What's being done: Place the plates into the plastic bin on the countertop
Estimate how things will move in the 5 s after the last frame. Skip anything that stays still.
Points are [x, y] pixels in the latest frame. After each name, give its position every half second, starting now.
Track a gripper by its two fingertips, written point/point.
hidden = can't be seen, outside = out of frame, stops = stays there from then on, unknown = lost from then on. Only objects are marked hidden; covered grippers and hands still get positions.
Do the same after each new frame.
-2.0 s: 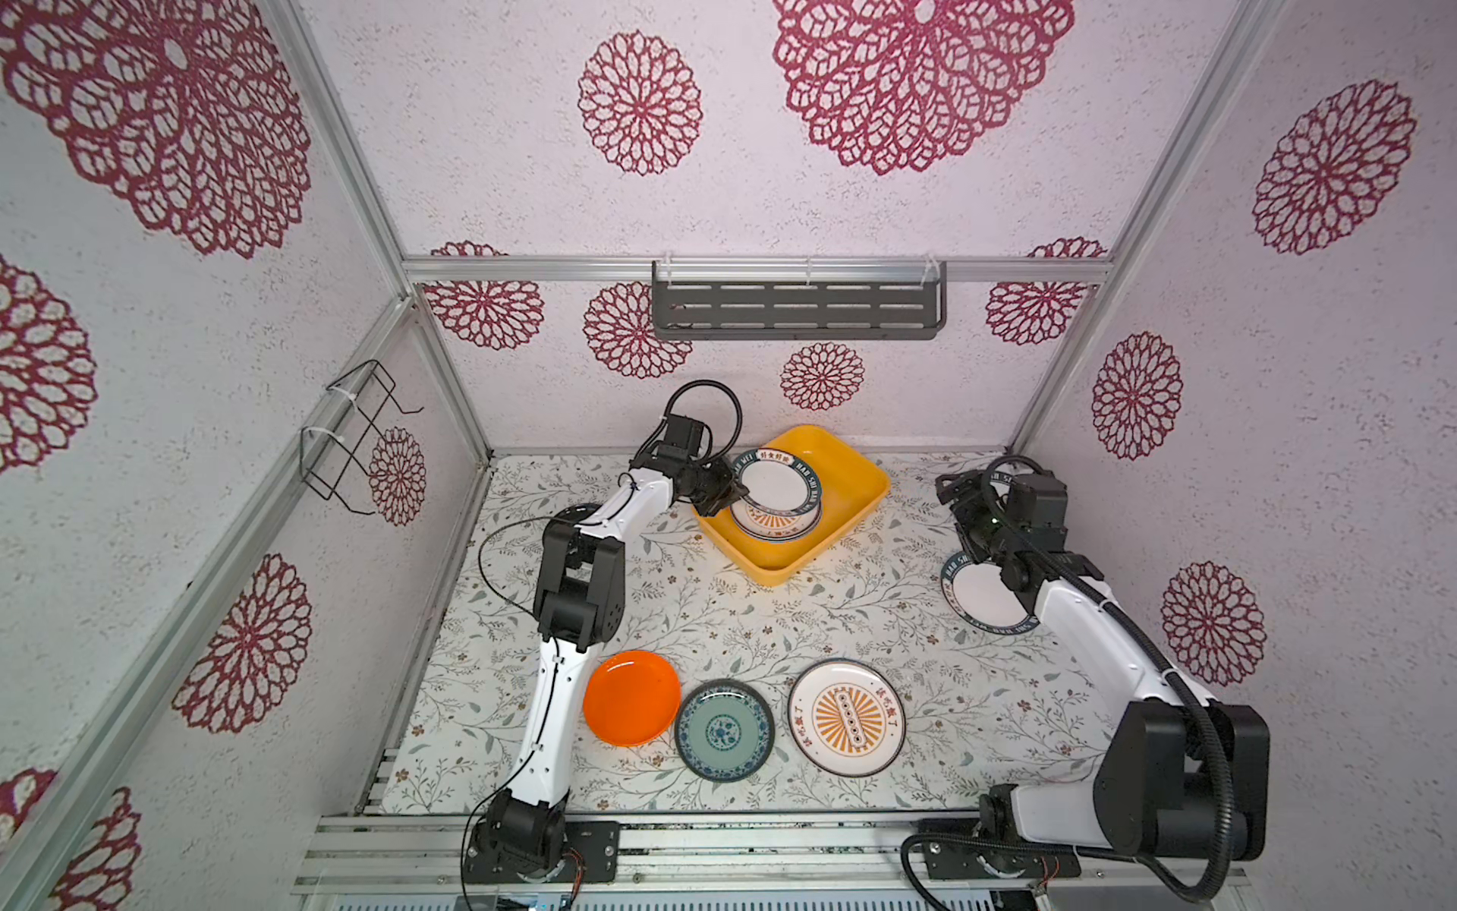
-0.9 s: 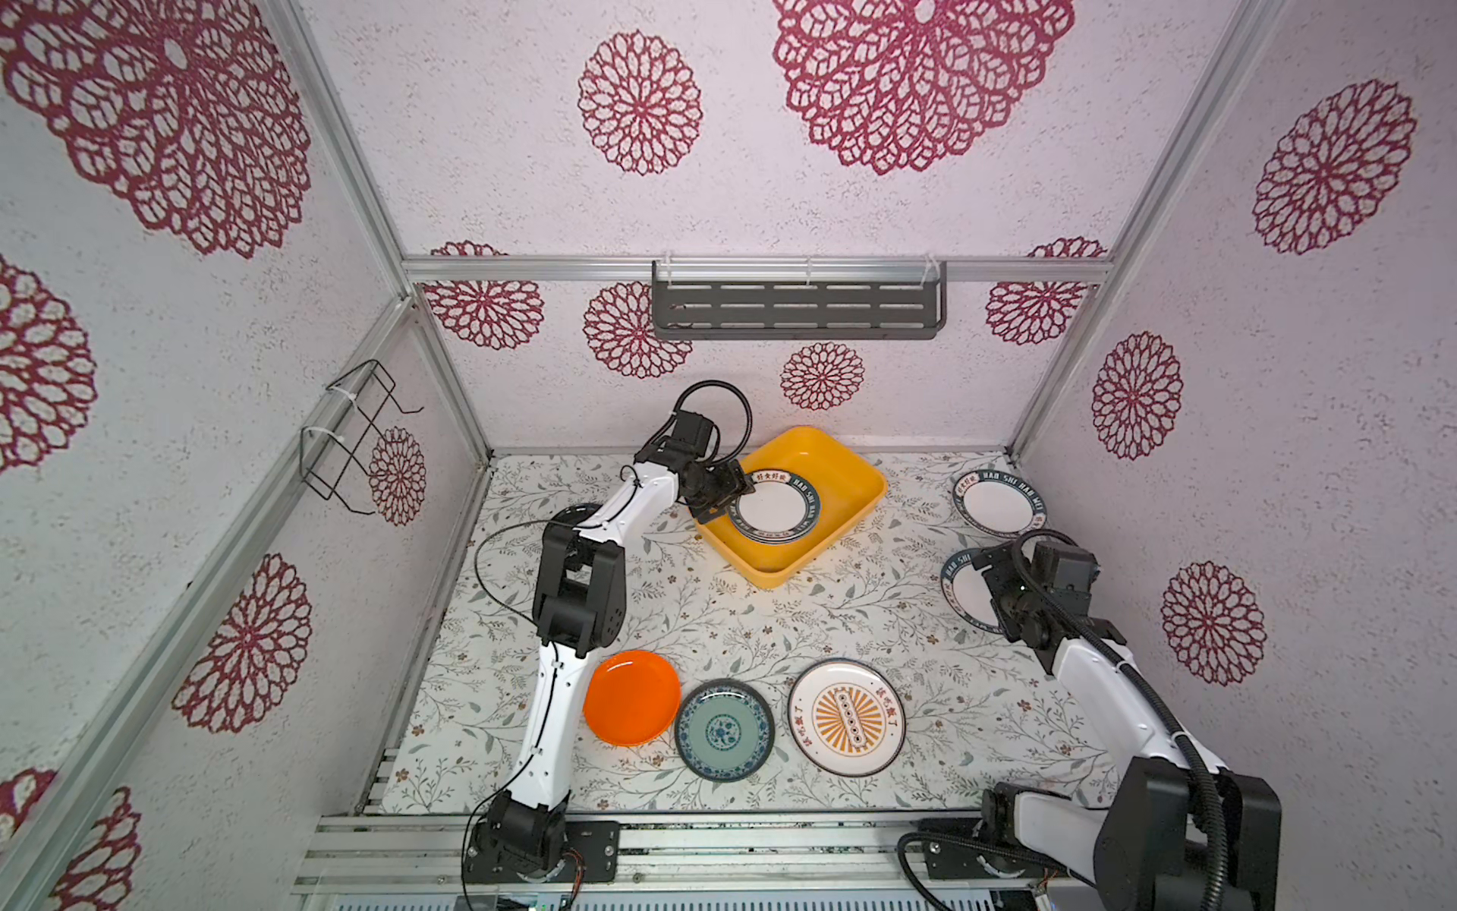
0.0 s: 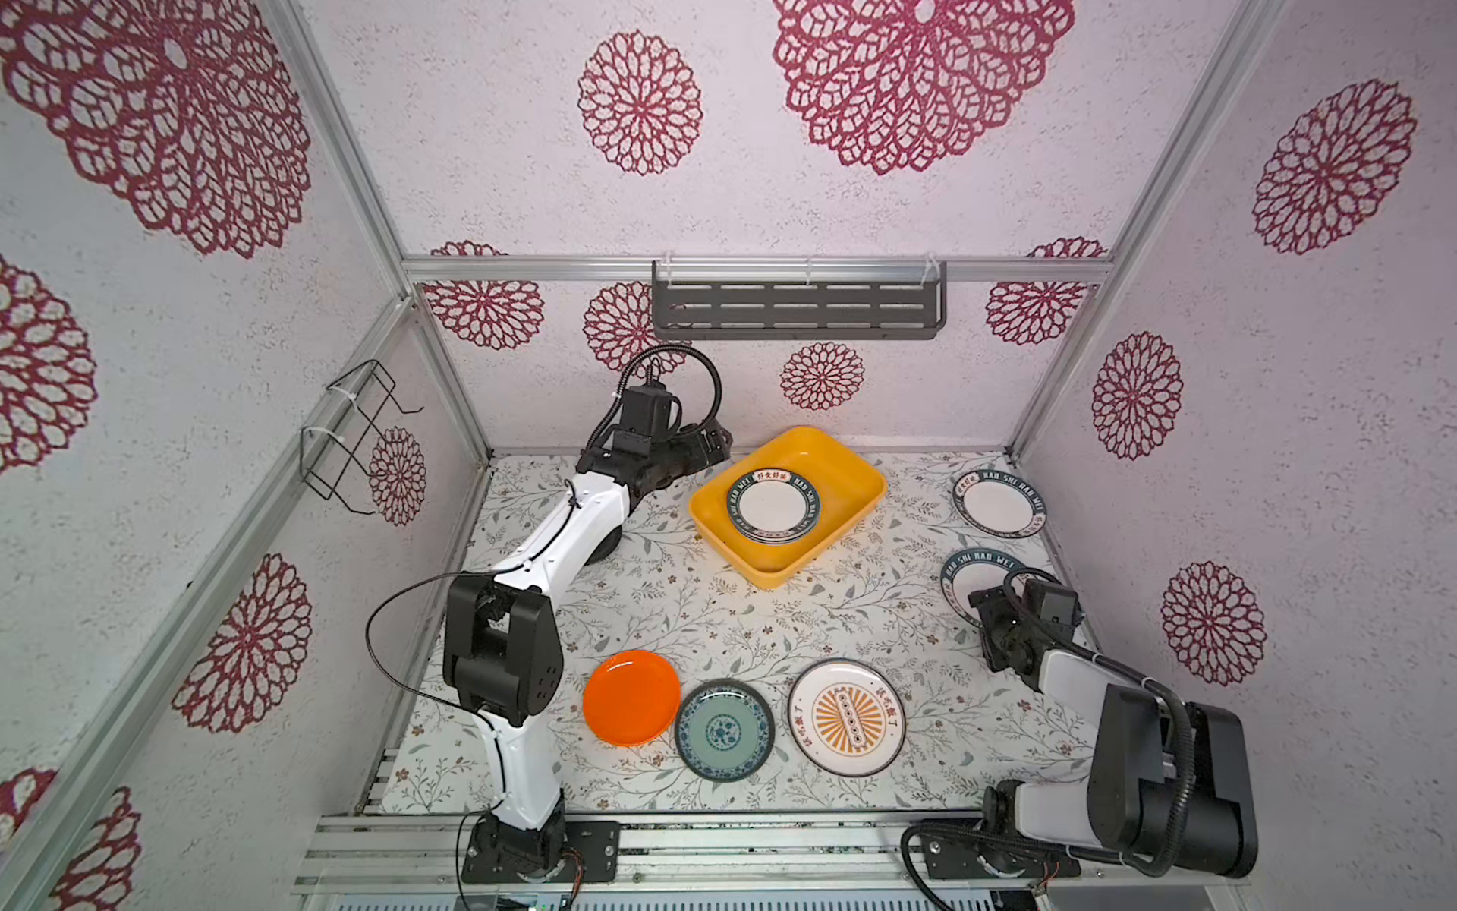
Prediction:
white plate with dark green lettered rim: [990, 588] [990, 572] [985, 573] [986, 560] [947, 524] [919, 524] [912, 520] [893, 507] [833, 494] [781, 500] [777, 500]
robot's left gripper: [687, 458]/[731, 438] [668, 439]/[714, 416] [663, 439]/[708, 414] [675, 445]/[719, 420] [746, 475]/[790, 456] [824, 526]/[869, 511] [859, 518]/[872, 513] [860, 510]/[863, 509] [781, 481]/[784, 479] [748, 507]/[751, 505] [746, 495]/[747, 493]
robot's right gripper: [976, 595]/[988, 639] [976, 596]/[976, 615] [975, 610]/[975, 612] [983, 601]/[983, 604] [958, 571]/[958, 574] [937, 573]/[937, 575] [934, 568]/[934, 569] [935, 546]/[934, 576] [942, 505]/[944, 545] [918, 475]/[925, 515] [917, 461]/[925, 501]

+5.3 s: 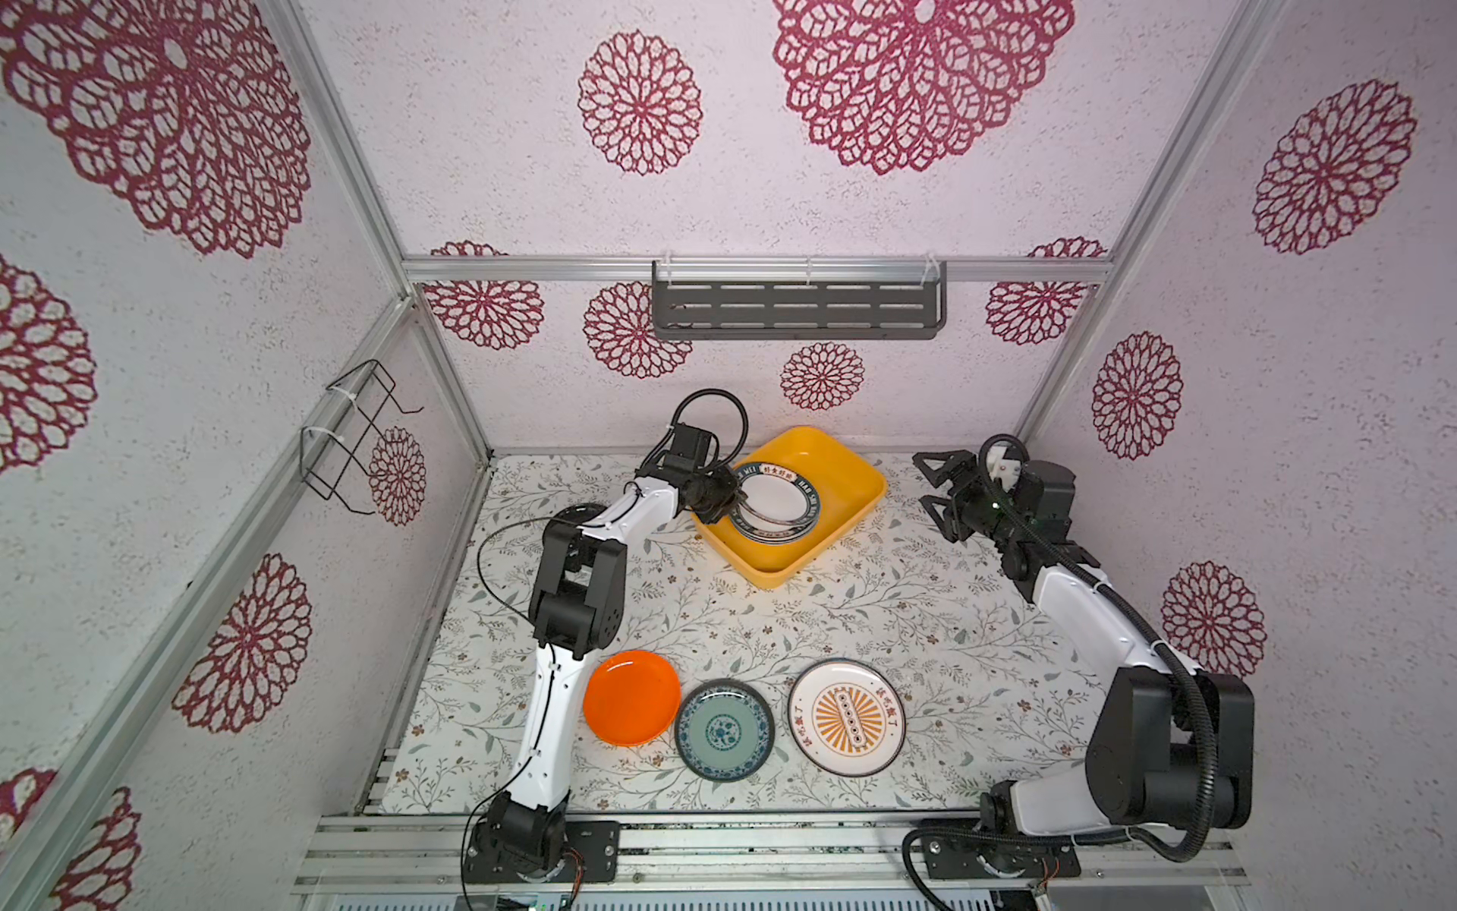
robot's left gripper: [745, 498]/[747, 496] [738, 507]/[755, 487] [738, 504]/[765, 480] [725, 519]/[757, 496] [731, 518]/[765, 496] [740, 512]/[777, 489] [721, 482]/[772, 465] [741, 528]/[797, 517] [766, 547]/[823, 538] [743, 561]/[799, 546] [734, 571]/[791, 555]
robot's right gripper: [917, 456]/[926, 497] [913, 462]/[923, 503] [911, 472]/[924, 511] [910, 473]/[924, 512] [910, 471]/[924, 510] [910, 483]/[928, 521] [914, 535]/[945, 570] [899, 627]/[933, 659] [886, 688]/[920, 714] [878, 713]/[908, 734] [884, 718]/[895, 725]

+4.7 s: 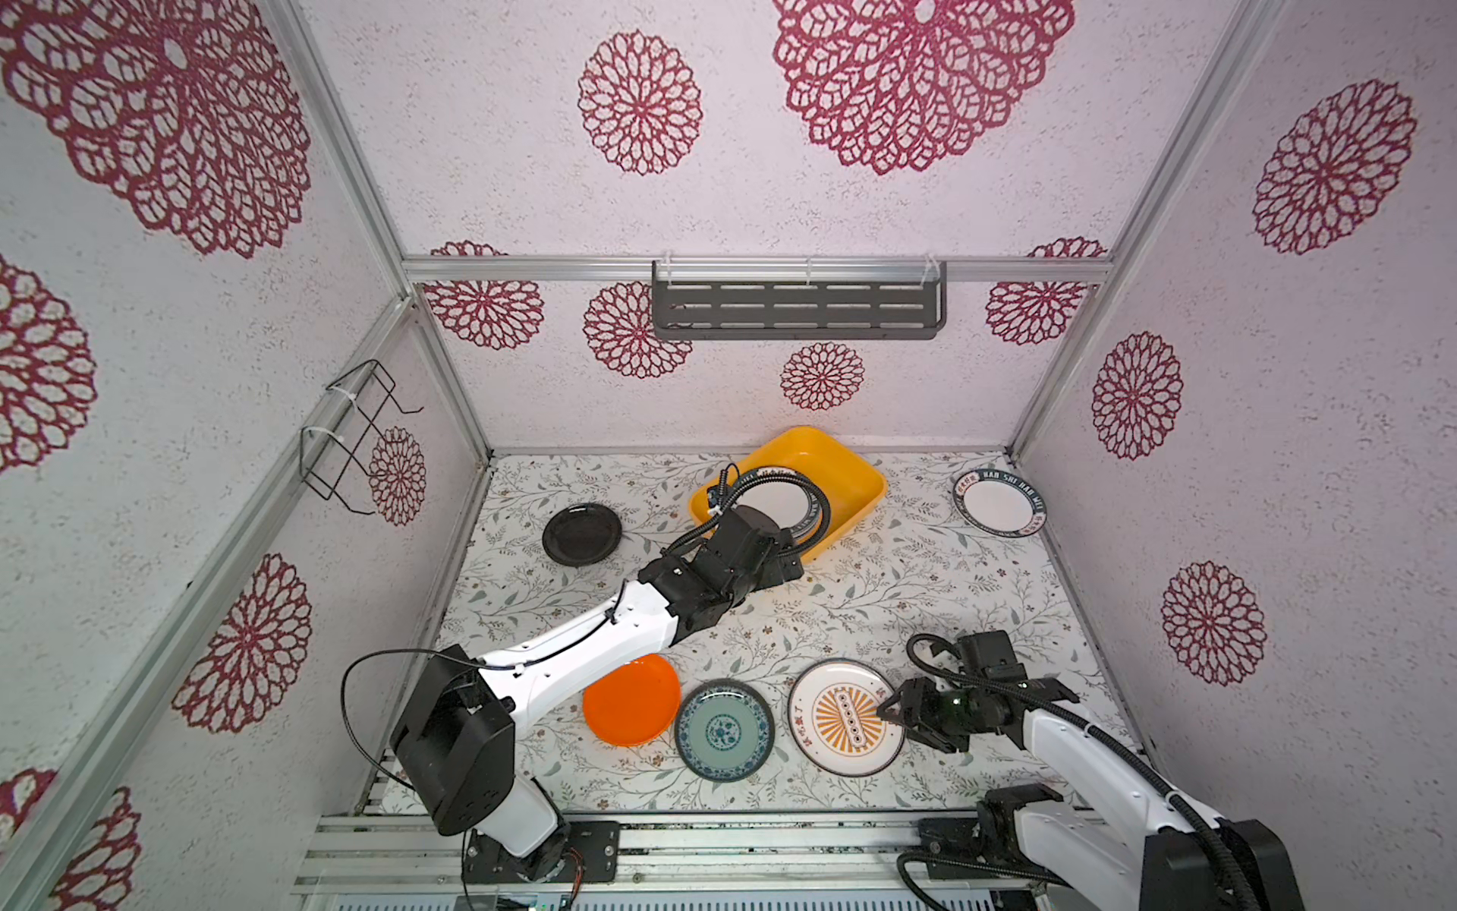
white plate with orange sunburst: [847, 717] [837, 701] [838, 663] [842, 600] [839, 534] [828, 484] [804, 465] [775, 468] [769, 478] [777, 486] [777, 493]
robot's left gripper: [739, 562]/[795, 546] [731, 574]/[788, 559] [722, 572]/[780, 555] [740, 554]/[794, 539] [772, 537]/[806, 527] [783, 492]/[784, 492] [753, 469]/[754, 468] [732, 481]/[733, 479] [734, 488]/[735, 486] [743, 498]/[744, 496] [741, 504]/[748, 496]
robot's right gripper: [877, 714]/[902, 731] [885, 713]/[888, 715] [889, 680]/[891, 681] [896, 609]/[897, 610] [891, 549]/[892, 551] [879, 503]/[880, 504] [864, 445]/[884, 474] [873, 422]/[895, 453] [897, 426]/[918, 461] [906, 431]/[927, 467] [938, 468]/[957, 509]

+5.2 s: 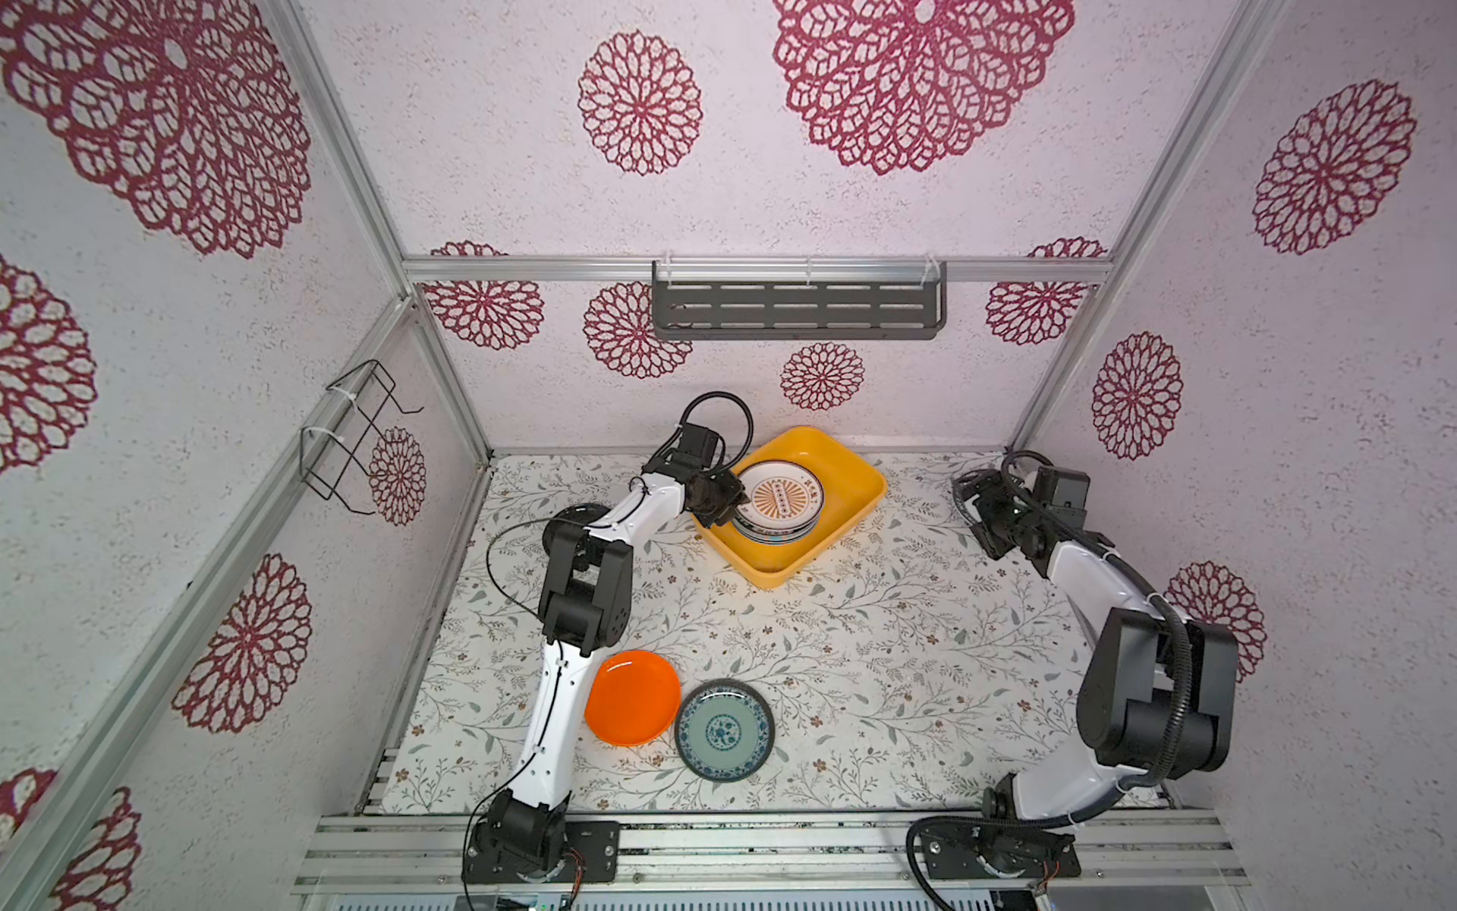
white plate with dark green lettered rim: [999, 501] [999, 501] [999, 501] [999, 501] [998, 497] [994, 493] [977, 490] [956, 477] [919, 490] [900, 502] [890, 506]
robot's left gripper: [739, 512]/[751, 500] [731, 511]/[760, 487] [717, 454]/[760, 430] [690, 447]/[731, 423] [674, 450]/[716, 426] [669, 443]/[709, 418] [677, 443]/[715, 416] [721, 473]/[760, 448] [786, 502]/[827, 482] [825, 510]/[851, 498] [843, 506]/[845, 505]
robot's right gripper: [956, 482]/[975, 524] [983, 505]/[1000, 549] [991, 520]/[1003, 561] [994, 522]/[999, 555] [995, 519]/[994, 532] [993, 527]/[993, 530] [990, 525]/[990, 528] [977, 510]/[978, 512] [948, 532]/[949, 534] [928, 543]/[928, 545] [925, 546]/[925, 548]

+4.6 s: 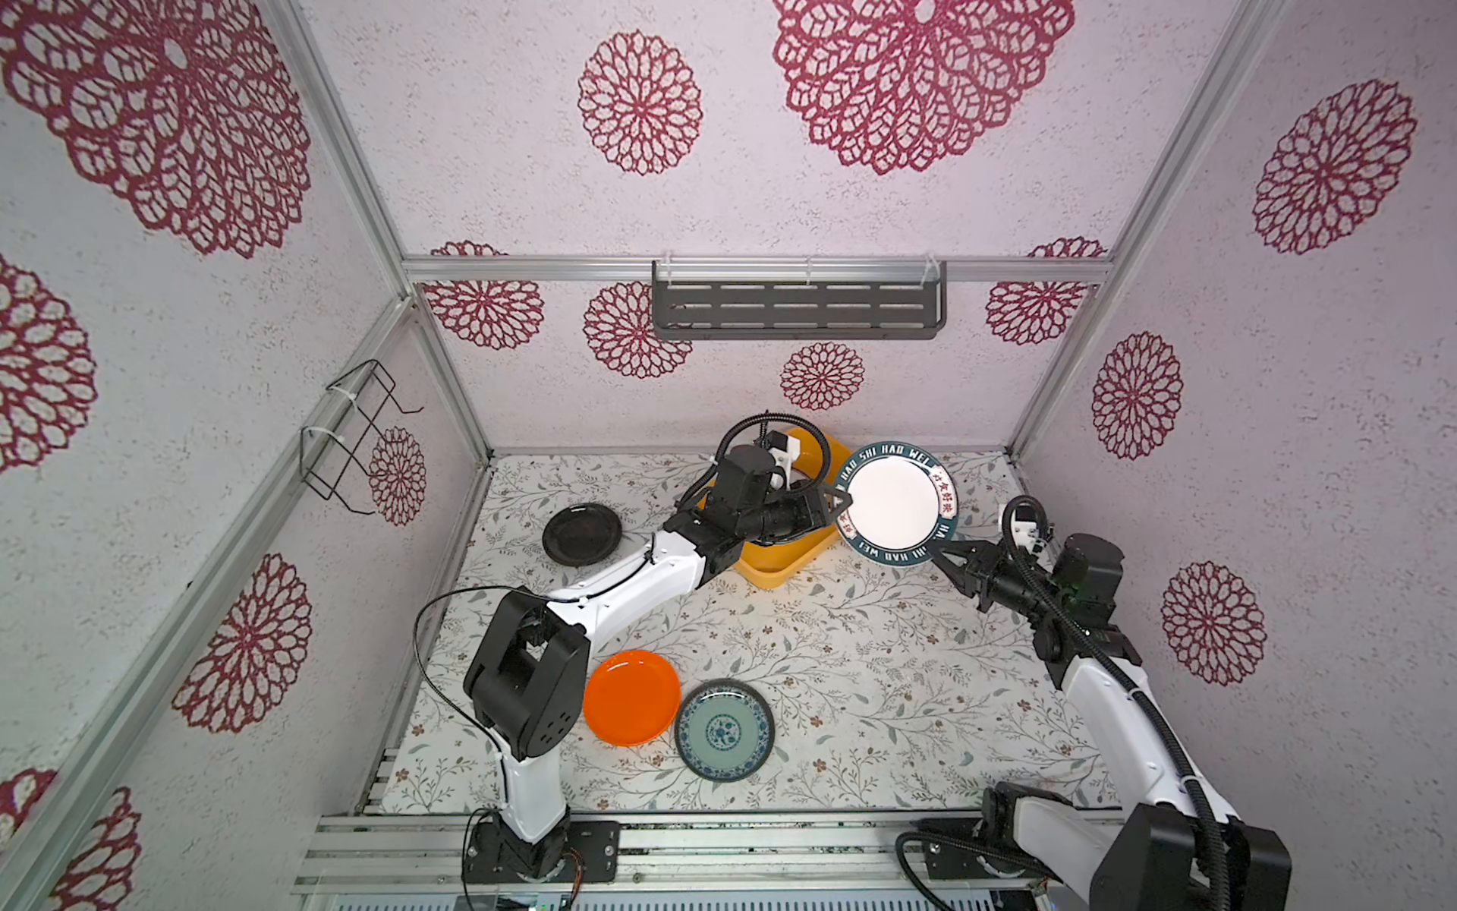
white plate with dark green lettered rim: [897, 503] [889, 506] [877, 507] [835, 498] [783, 486] [773, 488] [773, 491] stops
robot's left gripper: [831, 507]/[850, 499] [843, 508]/[846, 506] [836, 512]/[839, 511] [793, 502]/[795, 500] [738, 488]/[741, 486] [738, 500]/[741, 498] [740, 499]/[742, 497] [740, 497]/[747, 488] [726, 502]/[745, 482] stops
robot's right gripper: [928, 544]/[928, 546] [923, 542]/[924, 552] [921, 530]/[930, 561] [931, 511]/[946, 547] [921, 479]/[937, 517] [905, 456]/[922, 493] stops

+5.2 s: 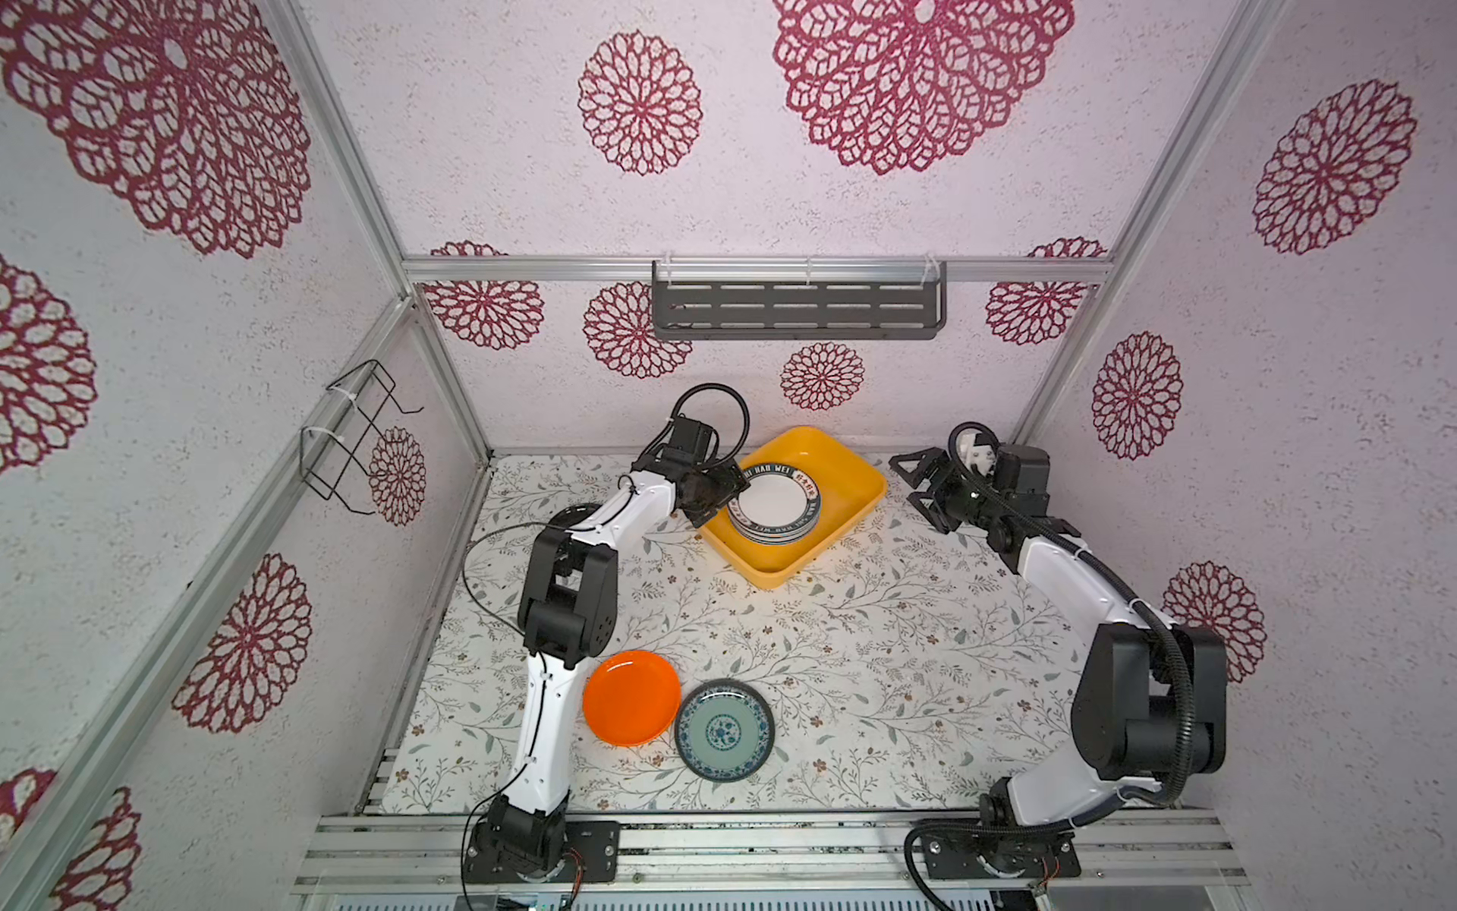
teal patterned plate: [724, 729] [724, 729] [724, 729] [724, 729] [724, 729] [724, 729] [721, 732] [735, 714] [756, 676] [772, 632] [776, 617]
robot's left gripper: [718, 510]/[750, 483] [694, 526]/[731, 490] [660, 588]/[699, 549] [584, 611]/[618, 565] [584, 624]/[616, 578] [583, 626]/[615, 580] [582, 632]/[615, 585] [582, 631]/[615, 585] [602, 621]/[638, 578] [686, 592]/[731, 563] [685, 513]/[732, 489]
robot's right gripper: [891, 461]/[911, 494] [846, 518]/[869, 546] [804, 594]/[834, 611] [769, 683]/[804, 686] [740, 696]/[769, 694] [749, 709]/[769, 705] [760, 715]/[763, 715] [766, 714]/[768, 713] [801, 663]/[804, 663] [815, 630]/[817, 630] [821, 579]/[823, 579]

